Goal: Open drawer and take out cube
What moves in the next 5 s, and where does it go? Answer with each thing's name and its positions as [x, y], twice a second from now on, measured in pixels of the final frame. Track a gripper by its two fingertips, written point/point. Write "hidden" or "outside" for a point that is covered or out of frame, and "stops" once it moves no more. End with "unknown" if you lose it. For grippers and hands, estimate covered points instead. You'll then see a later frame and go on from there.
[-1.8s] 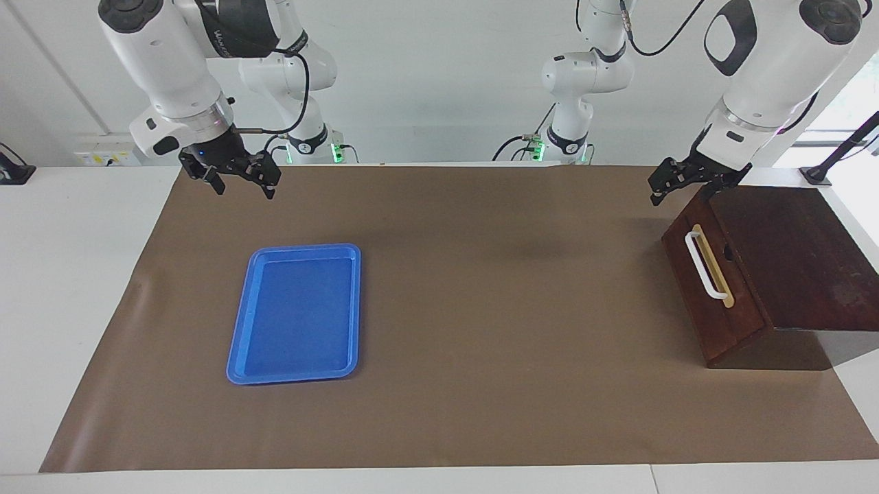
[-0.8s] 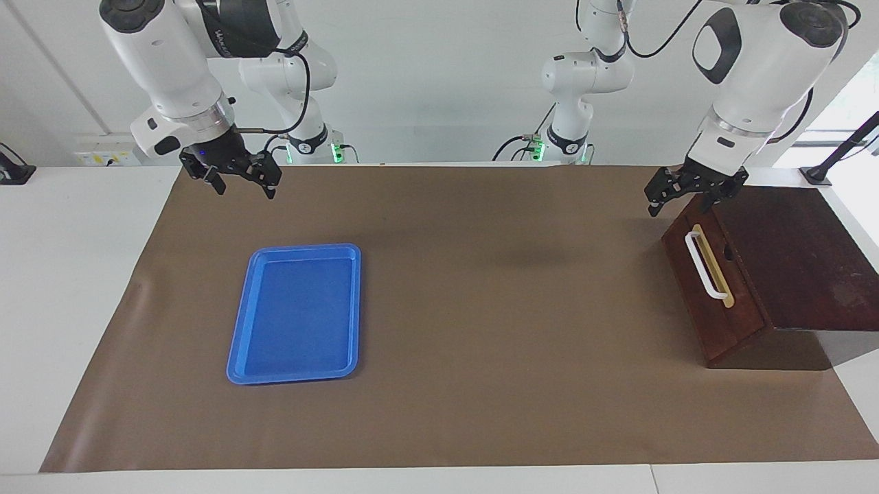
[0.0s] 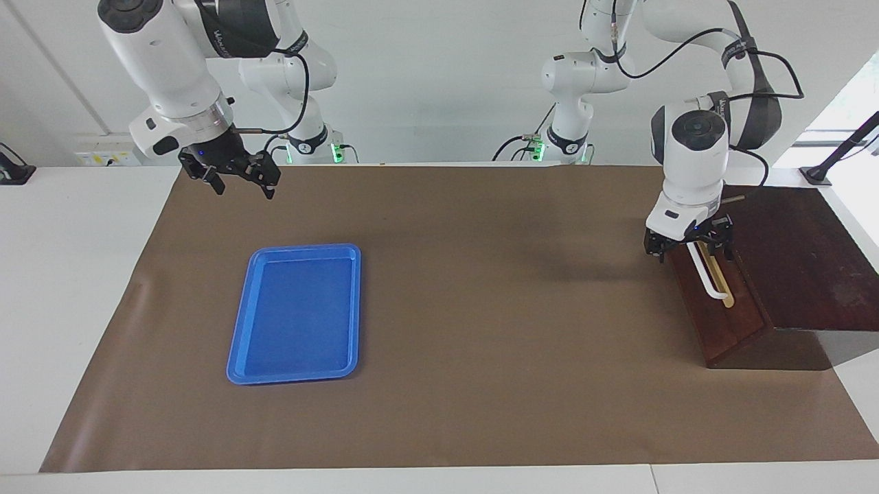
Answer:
wooden drawer with white handle: [766, 272] [766, 272] [752, 272] [724, 272] [703, 274] stops
yellow cube: hidden hidden hidden [690, 246] [669, 247] [666, 247] [666, 247] [666, 247] [666, 247] [666, 247] [670, 237]
robot's left gripper: [664, 259]/[710, 252] [660, 273]/[705, 267] [658, 286]/[702, 279] [613, 291]/[655, 284] [593, 293]/[634, 287] [597, 272]/[639, 261] [677, 253]/[701, 227] [685, 260]/[691, 229] [676, 266]/[681, 236] [671, 265]/[674, 245] [681, 252]/[684, 234]

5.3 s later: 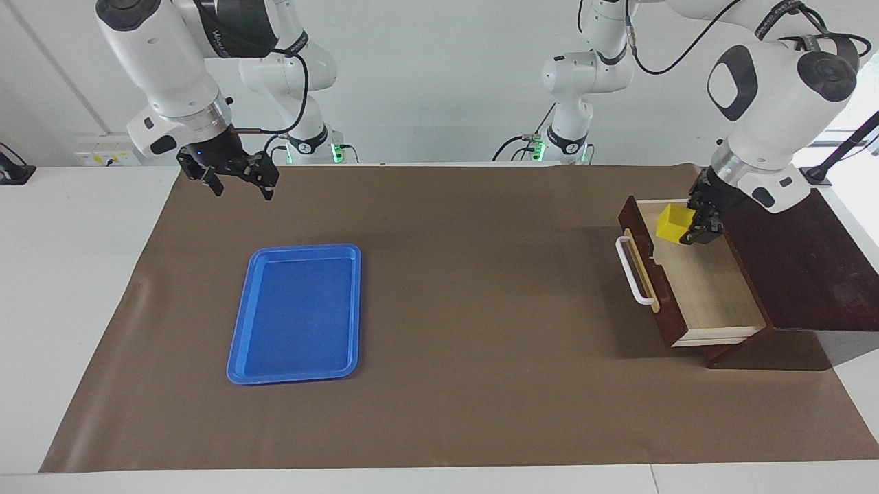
yellow cube: [674, 224] [595, 235] [552, 239] [538, 239] [532, 239] [532, 239] [532, 241] [532, 243] [531, 243] [530, 243] [523, 239]
robot's left gripper: [685, 241]/[684, 220] [614, 252]/[605, 231] [562, 255]/[552, 235] [555, 253]/[544, 233] [548, 252]/[539, 232] [549, 253]/[539, 233] [548, 255]/[538, 235] [548, 256]/[539, 236] [548, 257]/[538, 237] [546, 256]/[537, 237] [534, 252]/[526, 232]
robot's right gripper: [222, 192]/[268, 196] [222, 192]/[268, 196] [222, 192]/[268, 196] [222, 192]/[268, 196] [222, 192]/[268, 197] [274, 208]/[307, 222] [375, 219]/[396, 243] [435, 210]/[447, 238] [479, 218]/[487, 247] [486, 219]/[495, 248] [493, 216]/[502, 246]

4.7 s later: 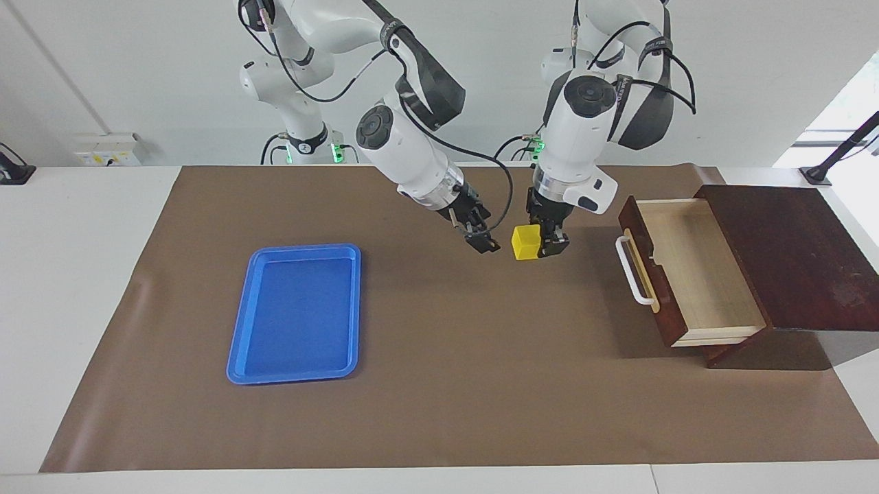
wooden drawer with white handle: [700, 274] [700, 274] [700, 274] [700, 274] [700, 274] [700, 274] [700, 274] [700, 274] [725, 274] [754, 272] [765, 272]
yellow cube: [527, 242] [521, 238] [516, 232] [515, 229] [515, 229] [512, 234] [466, 262] [348, 289] [297, 292] stops
robot's left gripper: [543, 256]/[534, 236] [535, 251]/[527, 232] [525, 246]/[519, 227] [526, 246]/[519, 227] [526, 247]/[519, 227] [530, 250]/[521, 226] [593, 263]/[577, 229] [633, 276]/[620, 242] [680, 279]/[664, 246] [714, 277]/[696, 245] [727, 274]/[709, 242]
robot's right gripper: [487, 218]/[495, 248] [498, 218]/[507, 247] [505, 217]/[514, 246] [509, 225]/[516, 246] [510, 226]/[515, 246] [508, 228]/[514, 248] [481, 250]/[484, 271] [327, 289]/[323, 312] [306, 281]/[302, 302] [300, 286]/[296, 306] [306, 289]/[304, 309]

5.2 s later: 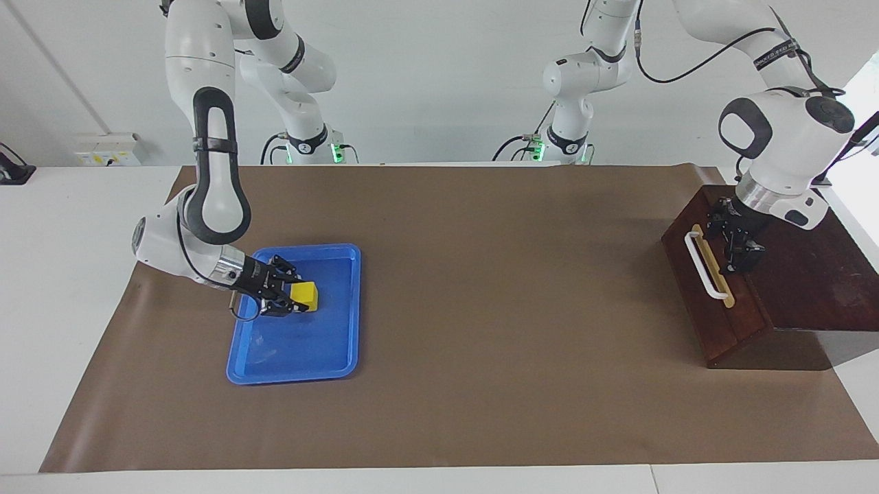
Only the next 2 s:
robot's left gripper: [726, 272]/[710, 240] [695, 222]/[705, 193] [670, 193]/[703, 176] [654, 198]/[692, 186] [659, 191]/[701, 183]
robot's right gripper: [308, 288]/[307, 308] [298, 272]/[299, 305] [259, 212]/[283, 236] [232, 185]/[276, 193] [222, 185]/[270, 187]

